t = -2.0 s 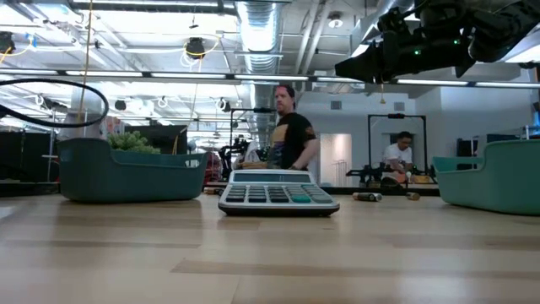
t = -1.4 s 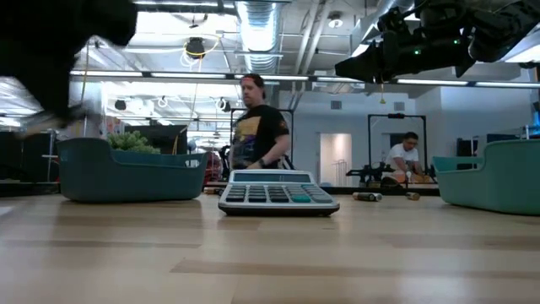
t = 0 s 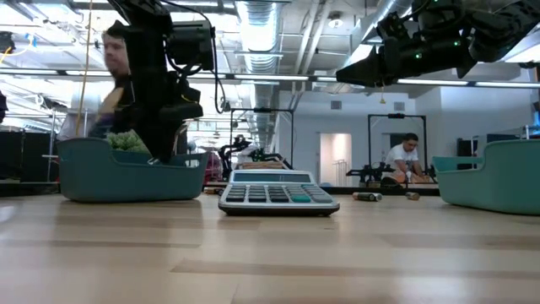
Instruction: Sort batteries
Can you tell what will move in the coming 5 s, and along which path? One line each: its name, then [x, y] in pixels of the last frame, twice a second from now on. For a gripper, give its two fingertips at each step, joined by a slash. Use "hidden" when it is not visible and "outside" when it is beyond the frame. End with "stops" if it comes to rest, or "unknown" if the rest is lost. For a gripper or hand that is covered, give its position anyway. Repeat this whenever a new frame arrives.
small dark battery: [219, 192] [219, 192] [219, 192] [219, 192] [219, 192] [219, 192] [219, 192] [219, 192] [220, 190] [217, 163] [204, 103]
robot's left gripper: [159, 161]/[164, 163] [177, 144]/[186, 144] [203, 123]/[208, 123] [208, 156]/[210, 158] [207, 183]/[207, 184] [211, 185]/[211, 186] [211, 188]/[212, 188] [211, 196]/[211, 197] [212, 199]/[211, 199] [226, 162]/[226, 162] [204, 108]/[205, 107]

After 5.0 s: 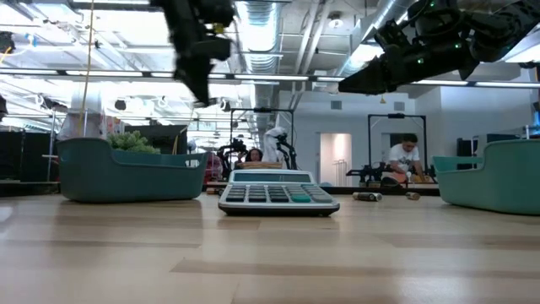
robot's left gripper: [204, 108]/[205, 107] [129, 150]/[130, 150] [112, 141]/[117, 141] [32, 93]/[37, 87] outside outside outside outside outside outside outside
robot's right gripper: [338, 86]/[338, 90] [334, 70]/[334, 76] [334, 69]/[333, 76] [334, 71]/[333, 77] [334, 70]/[333, 74] [330, 52]/[330, 57] [329, 45]/[328, 50] [329, 43]/[328, 49] [328, 40]/[327, 46] stops

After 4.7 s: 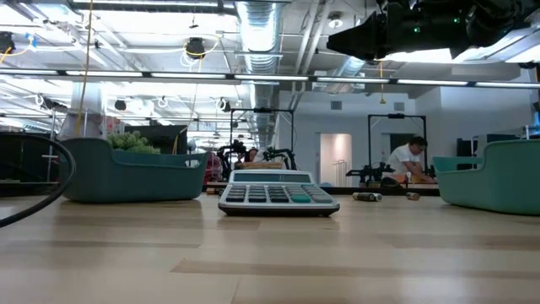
dark cylindrical battery: hidden hidden hidden hidden hidden [113, 106] [178, 104] [287, 102] [396, 99] [473, 116] [494, 137]
robot's left gripper: outside outside outside outside outside [23, 152]/outside [209, 73]/[204, 79] [325, 71]/[335, 74] [391, 98]/[405, 94] [467, 122]/[484, 116] [471, 146]/[494, 138]
robot's right gripper: [328, 39]/[327, 45] [328, 39]/[327, 45] [328, 39]/[327, 45] [328, 39]/[327, 45] [328, 39]/[327, 45] [328, 39]/[327, 45] outside/[333, 4] outside outside outside outside

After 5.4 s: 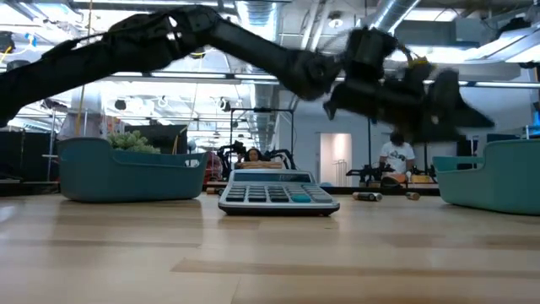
black and copper battery: [413, 196] [413, 196] [413, 196] [413, 196] [413, 196] [413, 196] [413, 196] [413, 196] [413, 196] [413, 196] [397, 152]
robot's left gripper: [467, 133]/[492, 120] [438, 86]/[458, 77] [429, 58]/[440, 53] [322, 56]/[322, 56] [251, 60]/[251, 60] [226, 66]/[227, 65] stops
robot's right gripper: outside outside outside [365, 4]/[365, 15] [375, 123]/[386, 128] [387, 170]/[402, 170] [406, 192]/[424, 190] [406, 203]/[424, 202] [409, 204]/[416, 203] [405, 200]/[406, 199] [386, 159]/[387, 159]

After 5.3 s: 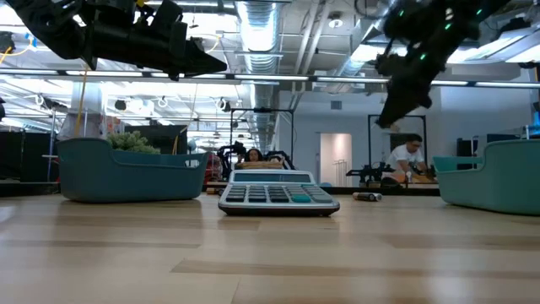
black and copper battery: [387, 126] [457, 127] hidden hidden hidden hidden hidden hidden hidden hidden hidden
robot's left gripper: [227, 68]/[227, 68] [227, 68]/[227, 68] [227, 68]/[227, 68] [223, 82]/[223, 82] [222, 88]/[222, 88] [214, 108]/[215, 107] [212, 110]/[216, 107] [212, 110]/[216, 107] [212, 113]/[215, 109] stops
robot's right gripper: [379, 125]/[380, 126] [445, 125]/[446, 125] [467, 127]/[475, 131] [356, 74]/[361, 85] [293, 92]/[298, 99] [272, 126]/[277, 130] [245, 144]/[247, 145] [238, 139]/[241, 142] [247, 127]/[253, 132] [269, 114]/[274, 120] [270, 108]/[275, 113]

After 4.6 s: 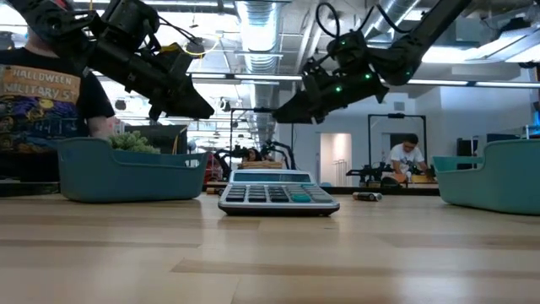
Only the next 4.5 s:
robot's left gripper: [210, 117]/[213, 114] [209, 115]/[213, 112] [208, 116]/[213, 112] [209, 116]/[213, 112] [211, 109]/[215, 106] [206, 113]/[211, 110] [203, 117]/[208, 113] [201, 116]/[206, 113] [224, 144]/[228, 143] [229, 167]/[231, 167]
robot's right gripper: [272, 115]/[277, 121] [270, 107]/[275, 112] [270, 107]/[275, 113] [270, 99]/[275, 105] [292, 90]/[297, 97] [292, 91]/[297, 98] [292, 90]/[296, 97] [292, 88]/[297, 95] [296, 81]/[300, 87] [297, 85]/[302, 91]

